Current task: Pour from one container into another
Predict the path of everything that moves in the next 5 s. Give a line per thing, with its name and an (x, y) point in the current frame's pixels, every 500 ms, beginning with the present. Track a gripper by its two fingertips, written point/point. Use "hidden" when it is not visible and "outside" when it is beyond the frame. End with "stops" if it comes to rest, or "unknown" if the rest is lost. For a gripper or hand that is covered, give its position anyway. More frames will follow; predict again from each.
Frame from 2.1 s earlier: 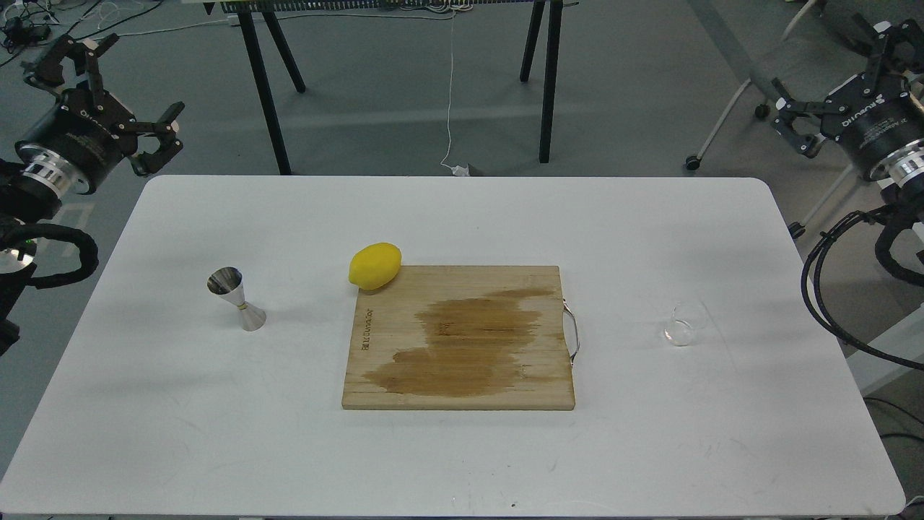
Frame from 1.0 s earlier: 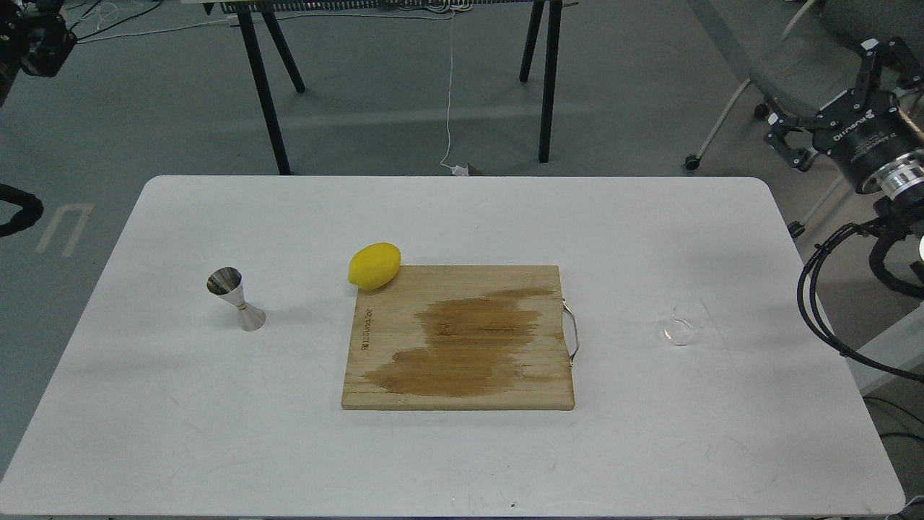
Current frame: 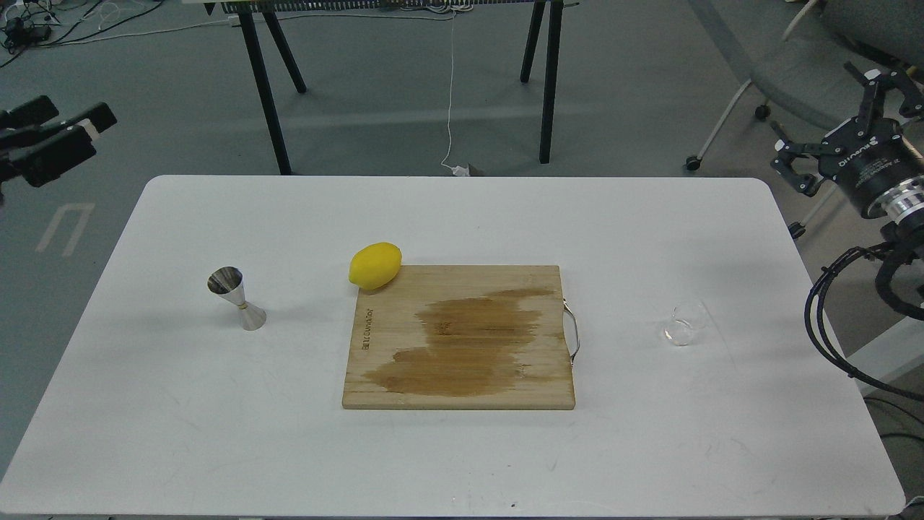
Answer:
steel jigger: (237, 298) (237, 298) (237, 298) (237, 298) (237, 298) (237, 298) (237, 298) (237, 298) (235, 273) (234, 245) (344, 212)
robot's left gripper: (88, 120)/(28, 111) (83, 264)/(21, 255) (209, 328)/(163, 327) (232, 330)/(186, 334) (248, 313)/(202, 318) (257, 303)/(210, 309) (265, 304)/(221, 311) (268, 292)/(230, 298) (251, 297)/(247, 298) (241, 238)/(240, 238) (376, 210)/(374, 209)
robot's right gripper: (847, 74)/(778, 126) (849, 79)/(781, 130) (861, 82)/(792, 132) (864, 80)/(795, 131) (865, 79)/(796, 130) (868, 79)/(798, 130) (877, 75)/(806, 127) (880, 75)/(809, 126) (885, 79)/(813, 130) (899, 74)/(823, 124) (914, 64)/(835, 114)

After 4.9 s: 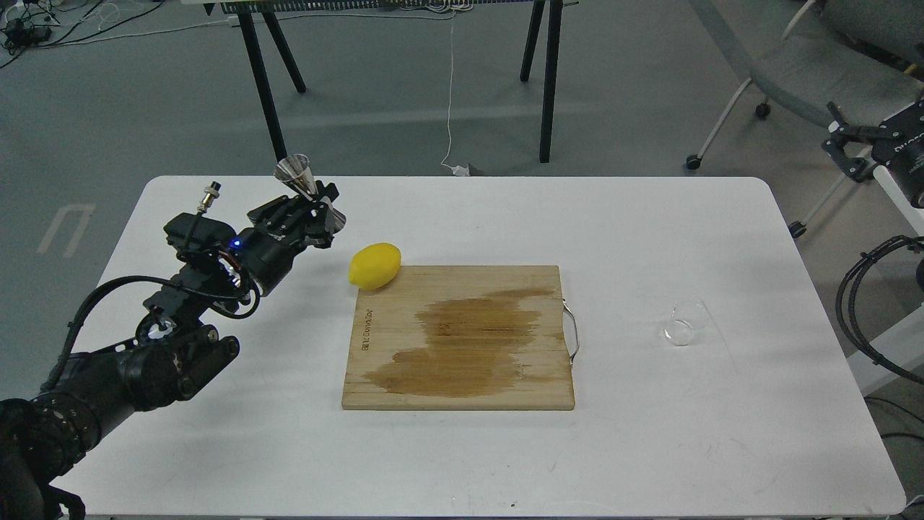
steel jigger: (310, 194) (423, 256) (453, 293) (446, 316) stops
robot's left gripper: (319, 191)/(318, 191) (468, 266)/(466, 265) (463, 306)/(458, 300) (470, 322)/(441, 293) (469, 339)/(434, 303) (460, 351)/(424, 318) (410, 347)/(373, 317) (270, 332)/(232, 308) (125, 207)/(93, 226) outside/(8, 148) (74, 125)/(127, 181)
robot's right gripper: (915, 57)/(835, 108) (918, 81)/(841, 130) (917, 92)/(840, 139) (918, 97)/(843, 144) (919, 105)/(844, 151) (914, 110)/(840, 155) (915, 110)/(840, 155) (915, 107)/(840, 152) (856, 45)/(788, 101) (783, 132)/(728, 160) (794, 246)/(744, 287)

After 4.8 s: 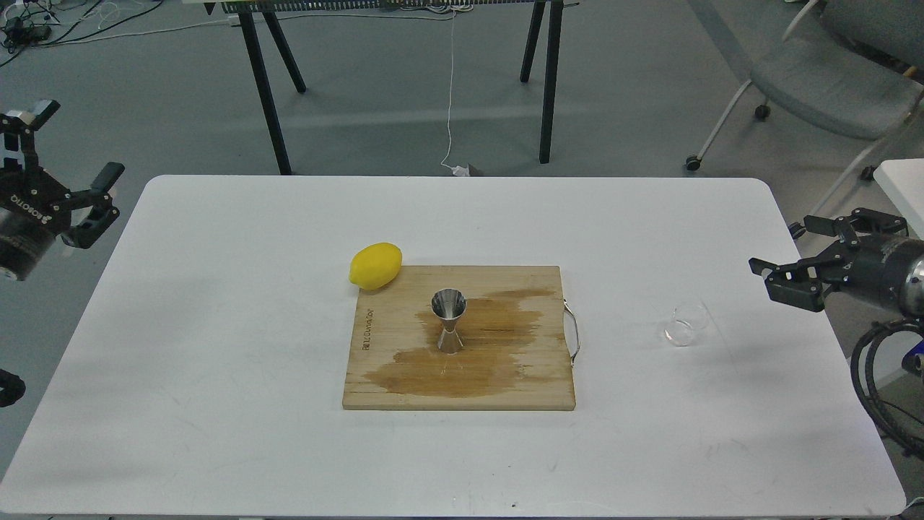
small clear glass beaker: (686, 324) (686, 324) (686, 324) (686, 324) (686, 324) (686, 324) (686, 324) (683, 324) (669, 296) (605, 226) (529, 203)
robot's left gripper: (51, 119)/(106, 176) (74, 135)/(126, 189) (92, 152)/(140, 205) (108, 158)/(153, 210) (110, 166)/(154, 218) (117, 168)/(161, 219) (117, 170)/(161, 221) (117, 171)/(160, 222) (117, 173)/(160, 224) (136, 180)/(178, 230) (151, 187)/(191, 236)
robot's right gripper: (807, 221)/(755, 257) (788, 290)/(735, 326) (762, 329)/(713, 354) (742, 328)/(694, 349) (720, 329)/(673, 349) (707, 321)/(660, 339) (698, 317)/(661, 331) (680, 324)/(658, 333) (673, 314)/(652, 324) (619, 184)/(600, 206) (515, 174)/(509, 205)

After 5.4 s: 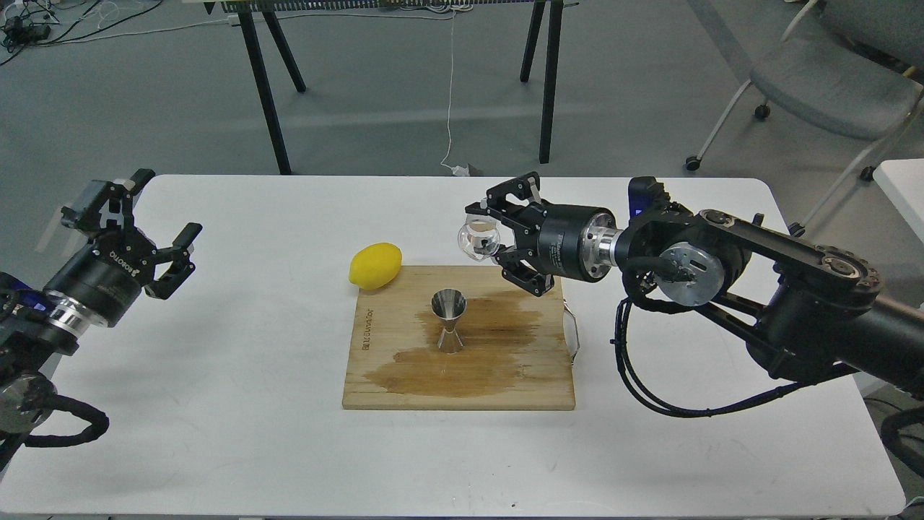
small clear glass beaker: (481, 237) (466, 251) (451, 254) (453, 259) (445, 258) (433, 259) (432, 257) (437, 256) (440, 248) (455, 234) (548, 222)
robot's left gripper: (152, 187)/(192, 236) (153, 194)/(192, 243) (153, 195)/(193, 244) (153, 196)/(192, 245) (152, 199)/(191, 248) (148, 200)/(188, 249) (149, 204)/(187, 252) stops
robot's right gripper: (475, 214)/(480, 243) (456, 230)/(467, 256) (440, 231)/(454, 254) (442, 238)/(458, 257) (438, 235)/(455, 253) (418, 239)/(435, 257) (418, 240)/(436, 257) (424, 240)/(443, 254) (430, 235)/(449, 248) (431, 233)/(449, 247) (555, 178)/(537, 205)

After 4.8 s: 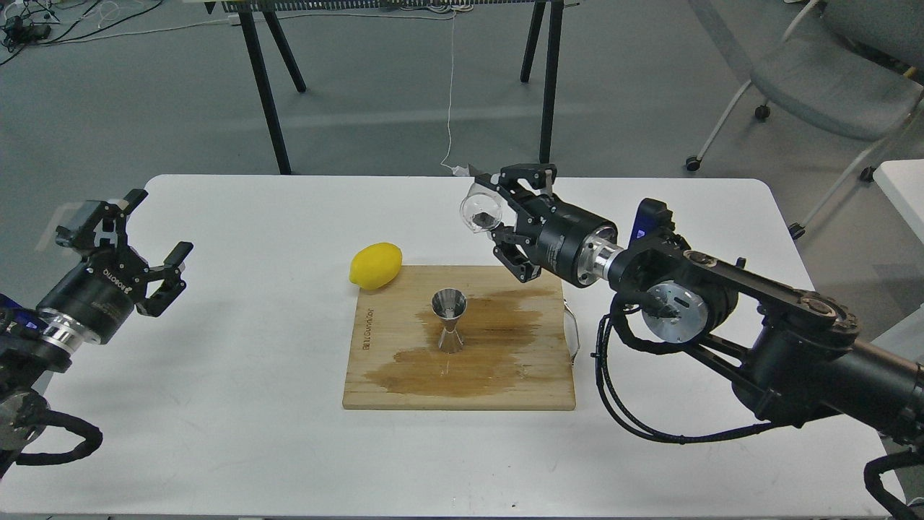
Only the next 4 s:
small clear glass beaker: (482, 214) (663, 235) (721, 280) (725, 302) (718, 310) stops
robot's left gripper: (145, 207)/(184, 255) (147, 212)/(185, 260) (152, 214)/(189, 261) (152, 215)/(190, 263) (153, 218)/(191, 265) (152, 217)/(190, 265) (152, 217)/(190, 265) (151, 216)/(189, 264) (107, 172)/(155, 220)
robot's right gripper: (486, 184)/(481, 216) (672, 228)/(646, 240) (729, 284)/(702, 287) (736, 309)/(709, 313) (734, 312)/(703, 319) (742, 309)/(690, 321) (744, 295)/(690, 308) (769, 156)/(708, 193) (751, 114)/(690, 165)

